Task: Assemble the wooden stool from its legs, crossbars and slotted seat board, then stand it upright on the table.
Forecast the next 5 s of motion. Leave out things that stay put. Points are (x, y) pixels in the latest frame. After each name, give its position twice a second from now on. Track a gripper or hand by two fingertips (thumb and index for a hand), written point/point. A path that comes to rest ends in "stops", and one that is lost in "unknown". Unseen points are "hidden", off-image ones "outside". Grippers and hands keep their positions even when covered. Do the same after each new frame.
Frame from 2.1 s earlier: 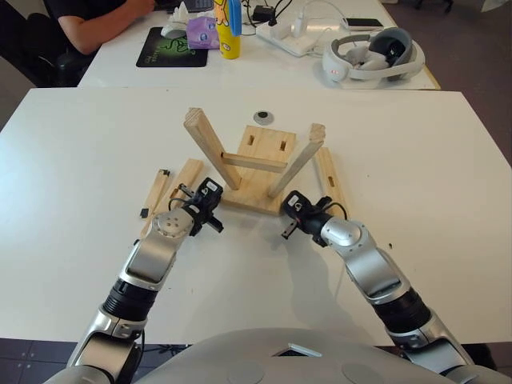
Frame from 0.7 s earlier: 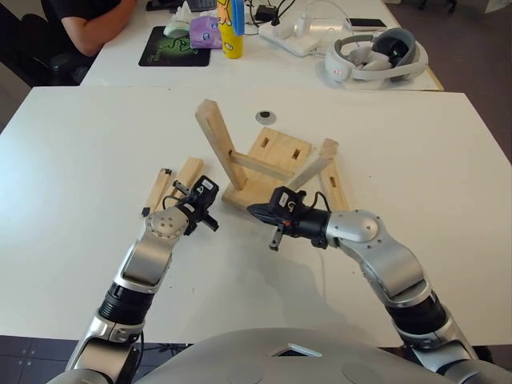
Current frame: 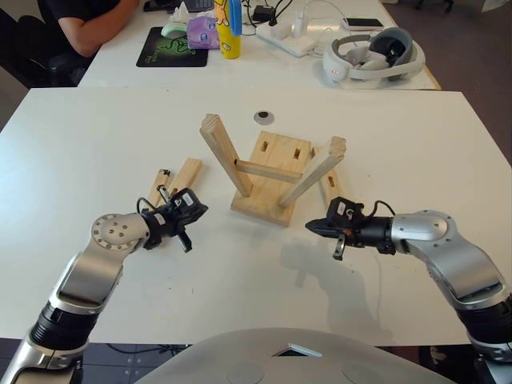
partly assembled wooden stool: (270, 170) (270, 170) (262, 174) (254, 178) (250, 178) (242, 178) (234, 178) (234, 178) (242, 178) (238, 173) (242, 170)
slotted wooden leg: (333, 189) (333, 189) (335, 190) (337, 191) (336, 191) (337, 191) (337, 191) (337, 191) (340, 193) stops
left gripper: (206, 206)/(208, 209) (240, 210)/(242, 212) (233, 206)/(235, 209) (225, 206)/(227, 209) (214, 216)/(215, 218) (242, 248)/(243, 250) (230, 226)/(230, 230) (230, 226)/(230, 230) (228, 225)/(230, 228) (222, 209)/(223, 212) (229, 208)/(230, 211)
right gripper: (305, 226)/(306, 224) (300, 166)/(302, 164) (276, 181)/(277, 178) (267, 186)/(268, 183) (323, 155)/(325, 153) (307, 174)/(309, 171) (303, 209)/(305, 206) (292, 199)/(294, 197) (295, 204)/(297, 202) (271, 202)/(273, 199) (304, 172)/(306, 170)
human hand: outside outside outside outside outside outside (150, 2)/(155, 3) (156, 2)/(162, 5) stops

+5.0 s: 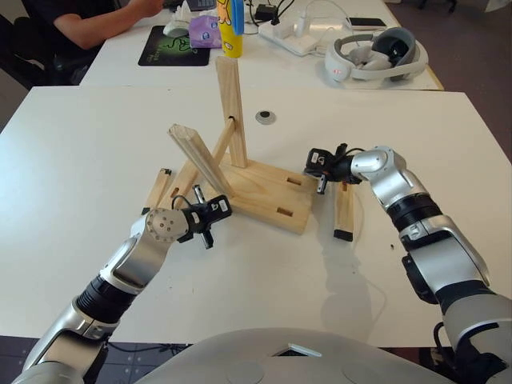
partly assembled wooden stool: (242, 170) (247, 170) (253, 171) (258, 171) stops
short wooden crossbar: (155, 193) (155, 193) (155, 193) (155, 193) (155, 193) (155, 193) (156, 193) (156, 193) (148, 138) (140, 84) (235, 102)
left gripper: (229, 208)/(230, 211) (228, 201)/(230, 204) (228, 194)/(230, 197) (227, 187)/(230, 190) (178, 175)/(194, 177) (128, 162)/(158, 164) (138, 174)/(164, 177) (149, 186)/(170, 190) (138, 128)/(160, 134) (128, 70)/(150, 78) (226, 94)/(245, 110)
right gripper: (304, 172)/(306, 170) (298, 186)/(300, 183) (292, 200)/(294, 197) (286, 214)/(288, 211) (306, 186)/(309, 184) (326, 159)/(330, 157) (322, 158)/(325, 156) (317, 157)/(320, 154) (307, 168)/(311, 165) (298, 178)/(302, 175) (274, 117)/(278, 114)
human hand: (157, 2)/(163, 4) (156, 2)/(162, 5) (155, 2)/(162, 5) (154, 2)/(161, 6) (155, 3)/(161, 6) (155, 3)/(162, 7) (154, 3)/(161, 6) (154, 2)/(160, 6) (150, 2)/(156, 5) (147, 2)/(153, 4) (145, 0)/(150, 1)

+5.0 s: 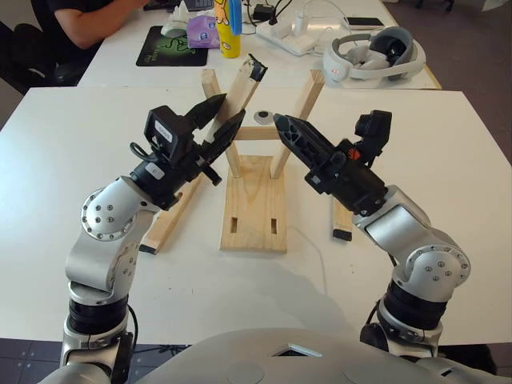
short wooden crossbar: (235, 102) (254, 126) (257, 130) (265, 149) (316, 180) (370, 166) (369, 168) (364, 171) (355, 170) (345, 163) (338, 158)
slotted wooden leg: (343, 194) (343, 194) (343, 194) (343, 194) (343, 194) (343, 194) (343, 194) (342, 194) (338, 195) (333, 187) (329, 183)
left gripper: (226, 94)/(245, 110) (250, 113)/(267, 128) (254, 116)/(270, 131) (246, 111)/(270, 132) (224, 80)/(271, 112) (237, 96)/(284, 125) (247, 100)/(291, 132) (251, 100)/(294, 133) (254, 99)/(297, 131) stops
right gripper: (274, 117)/(278, 114) (265, 86)/(277, 80) (269, 93)/(281, 85) (275, 115)/(286, 106) (326, 155)/(335, 148) (389, 142)/(400, 138) (391, 145)/(402, 143) (384, 148)/(394, 146) (364, 150)/(372, 147) (350, 146)/(358, 142) (340, 143)/(348, 137)

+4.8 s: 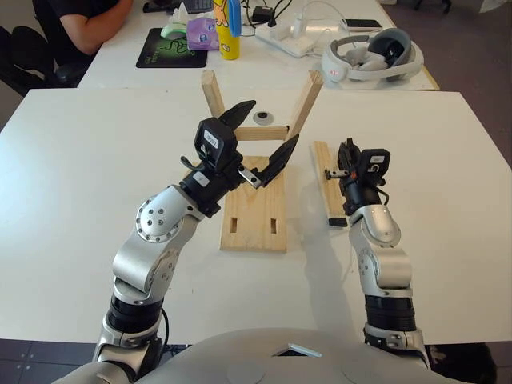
left gripper: (256, 101)/(299, 134) (251, 99)/(296, 131) (248, 98)/(292, 128) (244, 100)/(290, 126) (246, 99)/(292, 126) (252, 96)/(297, 125) (254, 94)/(299, 123) (254, 92)/(299, 122) (253, 93)/(299, 122) (251, 93)/(297, 122) (235, 102)/(281, 126)
right gripper: (342, 143)/(350, 138) (336, 143)/(345, 136) (326, 153)/(341, 147) (343, 105)/(363, 103) (351, 76)/(364, 77) (344, 82)/(351, 83) (343, 80)/(348, 80) (344, 74)/(349, 74) (347, 65)/(352, 65) (339, 94)/(344, 94) (352, 160)/(361, 158)

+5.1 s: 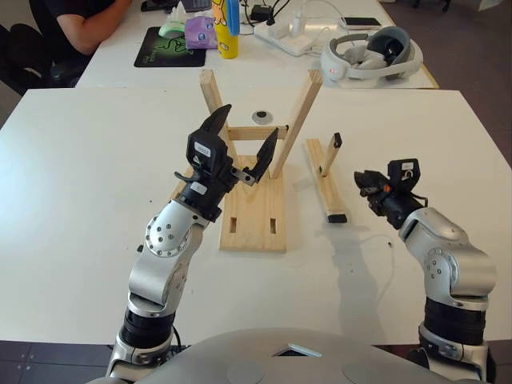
short wooden crossbar: (331, 155) (332, 155) (333, 155) (333, 155) (347, 146) (400, 66) (418, 38) (407, 59) (388, 80) (341, 78) (294, 77)
slotted wooden leg: (327, 181) (327, 181) (327, 181) (327, 181) (336, 171) (351, 100) (339, 86) (323, 116) (309, 144) (267, 135) (226, 126)
left gripper: (231, 104)/(278, 127) (237, 102)/(283, 126) (243, 100)/(288, 125) (241, 101)/(286, 125) (237, 103)/(282, 125) (228, 75)/(264, 80) (241, 72)/(265, 66) (260, 92)/(280, 87) (270, 107)/(289, 106) (236, 100)/(251, 103) (202, 93)/(213, 99)
right gripper: (354, 173)/(365, 170) (339, 177)/(356, 175) (324, 181)/(348, 179) (319, 185)/(342, 183) (330, 181)/(349, 178) (347, 122)/(370, 116) (354, 125)/(370, 107) (353, 160)/(360, 135) (342, 184)/(344, 157) (325, 204)/(331, 174) (307, 224)/(317, 192)

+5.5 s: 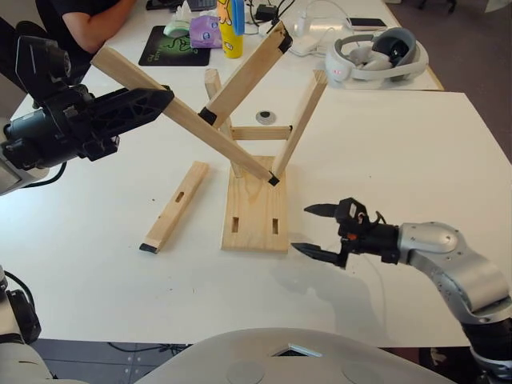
partly assembled wooden stool: (258, 171) (259, 166) (262, 154) (262, 152) (261, 151) (261, 151) (261, 151) (262, 151) stops
short wooden crossbar: (246, 75) (258, 78) (251, 132) (259, 144) (265, 153) (268, 156) (273, 162) (276, 163) (287, 166) stops
slotted wooden leg: (185, 117) (194, 118) (206, 151) (213, 160) (220, 167) (223, 168) (227, 170) (231, 171) (242, 171) (247, 172) (242, 174)
left gripper: (168, 86)/(174, 95) (178, 86)/(184, 95) (197, 126)/(209, 142) (206, 136)/(217, 153) (214, 143)/(224, 162) (218, 143)/(228, 164) (225, 147)/(233, 169) (229, 148)/(238, 170) (244, 150)/(253, 173) (250, 150)/(258, 174) (245, 153)/(254, 176)
right gripper: (290, 244)/(304, 210) (270, 248)/(278, 212) (290, 226)/(298, 192) (289, 224)/(298, 190) (288, 223)/(298, 189) (286, 224)/(296, 190) (285, 225)/(295, 192) (282, 228)/(291, 195) (274, 233)/(288, 202) (271, 204)/(287, 190) (276, 200)/(282, 195)

